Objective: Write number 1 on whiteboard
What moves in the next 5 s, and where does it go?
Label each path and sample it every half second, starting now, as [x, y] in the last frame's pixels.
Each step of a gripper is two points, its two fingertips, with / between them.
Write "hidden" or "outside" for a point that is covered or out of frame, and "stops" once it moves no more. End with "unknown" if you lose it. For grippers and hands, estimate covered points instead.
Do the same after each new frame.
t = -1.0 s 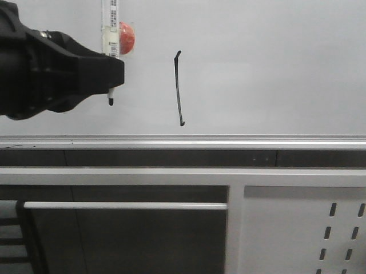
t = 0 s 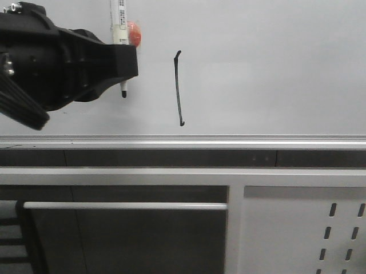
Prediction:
white marker with red magnet: [122, 38] [120, 41] [117, 43] [109, 53] stops
black robot gripper: [136, 61]/[124, 64] [139, 61]/[126, 66] [142, 61]/[129, 68] [135, 73]/[123, 80] [136, 71]/[126, 79] [123, 55]/[108, 65] [90, 23]/[56, 36] outside outside outside outside

